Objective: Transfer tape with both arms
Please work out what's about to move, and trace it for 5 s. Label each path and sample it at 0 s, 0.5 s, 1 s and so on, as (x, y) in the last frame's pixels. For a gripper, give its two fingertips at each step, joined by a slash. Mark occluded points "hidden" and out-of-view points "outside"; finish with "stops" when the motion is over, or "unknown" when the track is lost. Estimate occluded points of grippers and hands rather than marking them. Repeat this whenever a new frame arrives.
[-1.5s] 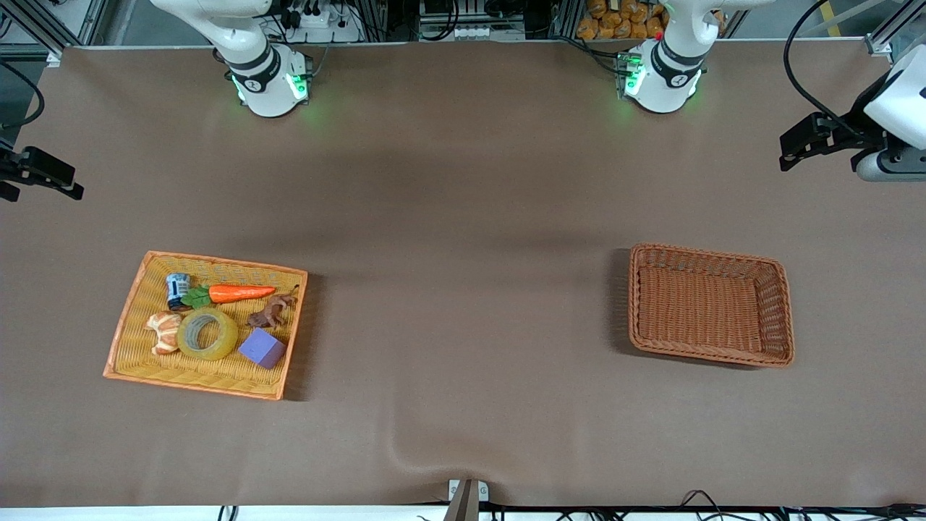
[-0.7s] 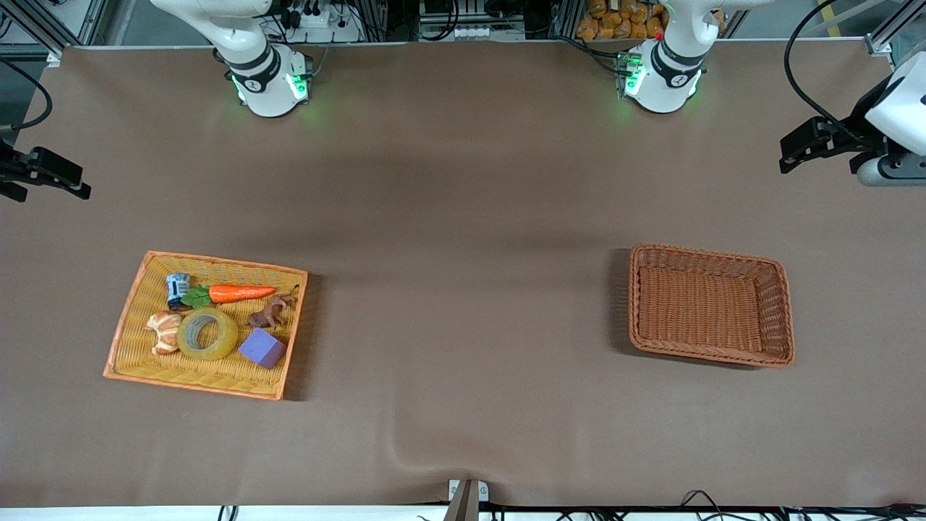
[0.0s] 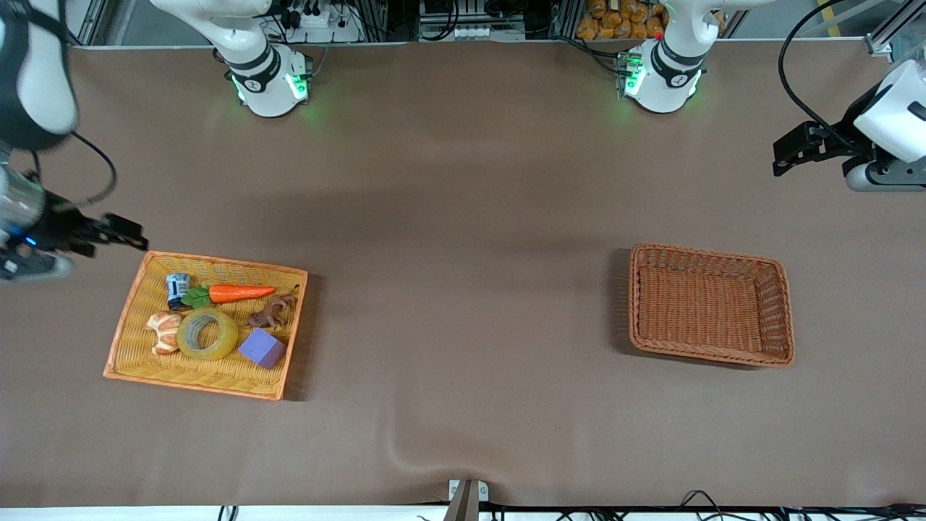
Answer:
yellow tape roll: (207, 334) (207, 334) (207, 334) (207, 334) (209, 333) (223, 325) (354, 281) (486, 253) (513, 253) stops
robot's left gripper: (778, 171)/(842, 171) (778, 172)/(841, 172) (777, 173)/(840, 173) (776, 173)/(839, 173) (776, 173)/(839, 173) (777, 173)/(840, 173) (777, 173)/(840, 173) (777, 173)/(840, 173) (778, 174)/(841, 174) (774, 175)/(837, 175) (762, 180)/(824, 181)
robot's right gripper: (95, 253)/(144, 247) (156, 310)/(196, 296) (190, 332)/(227, 318) (200, 336)/(233, 322) (219, 330)/(228, 326) (208, 318)/(218, 313) (370, 262)/(380, 261) (498, 250)/(507, 251) (526, 253)/(540, 255) (441, 264)/(485, 269) (252, 275)/(299, 275)

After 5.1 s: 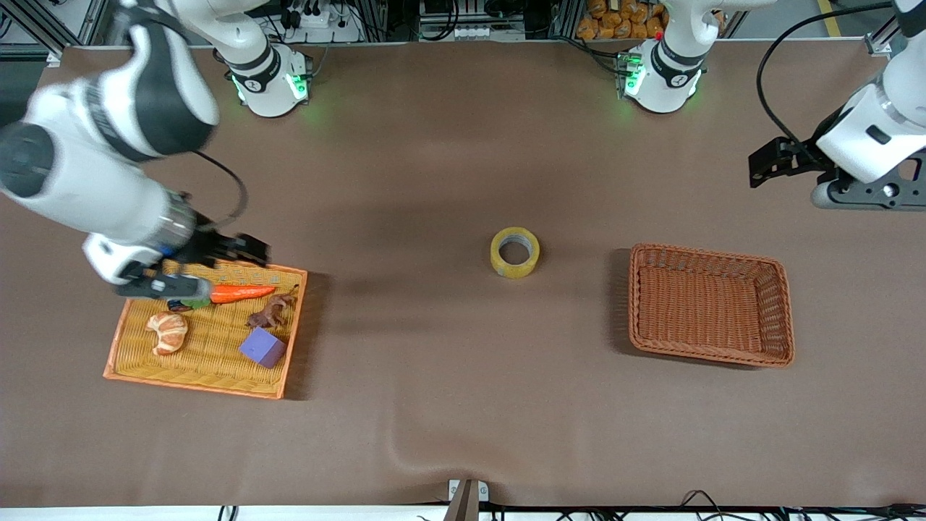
yellow tape roll: (515, 252) (515, 252) (515, 252) (515, 252) (515, 252) (515, 252) (514, 254) (523, 260) (573, 273) (637, 289) (668, 298)
robot's left gripper: (755, 182)/(817, 184) (694, 206)/(753, 206) (584, 243)/(632, 239) (549, 242)/(591, 242) (524, 246)/(562, 246) (518, 248)/(553, 249) (525, 252)/(537, 253) (532, 260)/(541, 260) (587, 274)/(597, 273) (684, 295)/(695, 297) (698, 302)/(706, 303)
robot's right gripper: (219, 264)/(267, 263) (103, 223)/(154, 222) (82, 221)/(138, 221) (50, 200)/(107, 202) (51, 195)/(108, 197) (39, 196)/(98, 197) (34, 205)/(92, 207) (35, 206)/(92, 208) (42, 214)/(98, 216) (39, 217)/(96, 219) (30, 219)/(87, 221)

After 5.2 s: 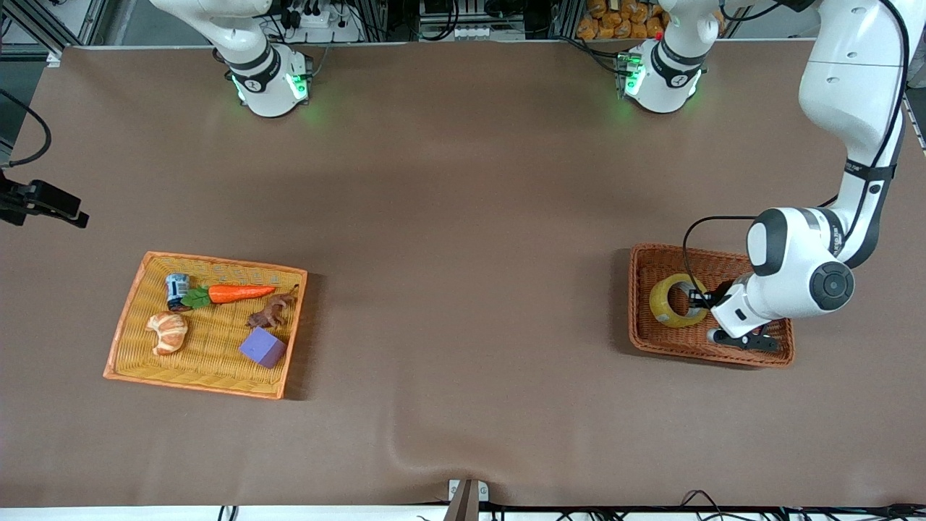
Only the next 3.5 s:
robot's left gripper: (693, 304)/(702, 305) (699, 313)/(734, 318) (759, 259)/(815, 268) (818, 178)/(887, 186) (781, 179)/(846, 179) (807, 180)/(871, 176) (801, 174)/(865, 171) (800, 172)/(864, 169)

